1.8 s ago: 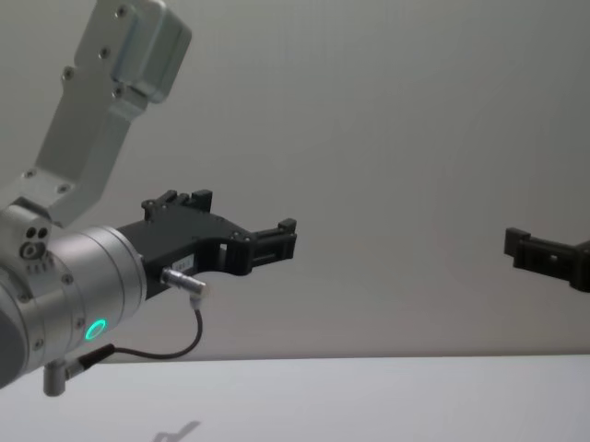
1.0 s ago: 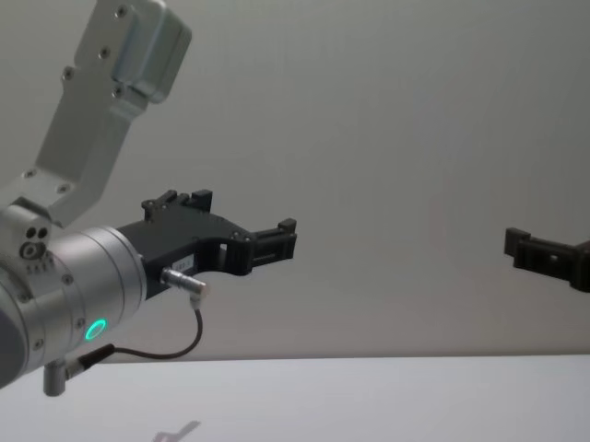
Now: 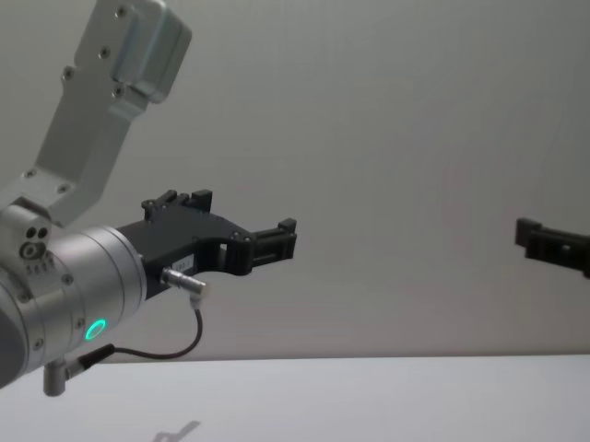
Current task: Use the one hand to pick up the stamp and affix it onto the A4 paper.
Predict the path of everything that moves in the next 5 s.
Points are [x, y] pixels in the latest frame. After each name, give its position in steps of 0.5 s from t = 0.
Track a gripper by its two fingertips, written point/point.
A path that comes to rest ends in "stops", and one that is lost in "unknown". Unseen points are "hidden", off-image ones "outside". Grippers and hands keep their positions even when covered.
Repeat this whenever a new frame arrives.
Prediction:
right gripper: [522, 231]/[588, 204] [577, 256]/[588, 227] outside outside outside outside outside outside outside outside outside

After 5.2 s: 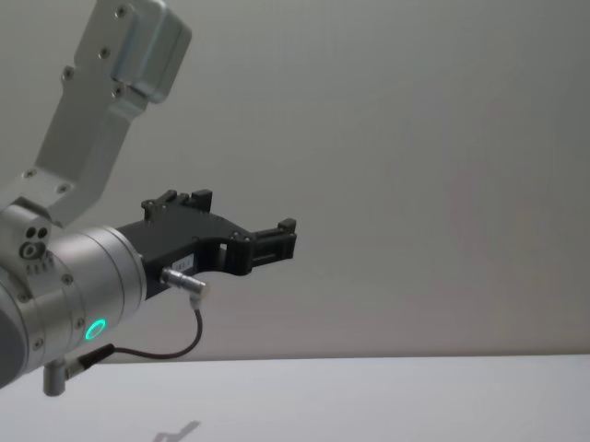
brown wooden stamp: hidden [586, 400] [478, 428] [383, 440] hidden hidden hidden hidden hidden hidden hidden
right gripper: outside outside [480, 417]/[502, 407] [389, 440]/[411, 432] outside outside outside outside outside outside outside

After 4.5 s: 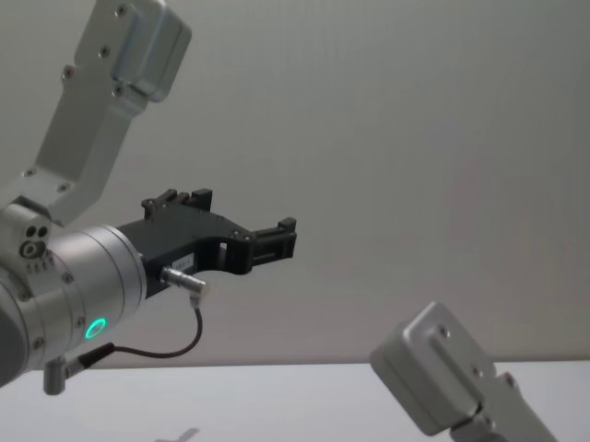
brown wooden stamp: hidden hidden hidden [271, 410] [352, 358] [430, 347] hidden hidden hidden hidden hidden
right gripper: outside outside outside [271, 405]/[293, 392] [347, 342]/[370, 325] [424, 332]/[446, 317] outside outside outside outside outside

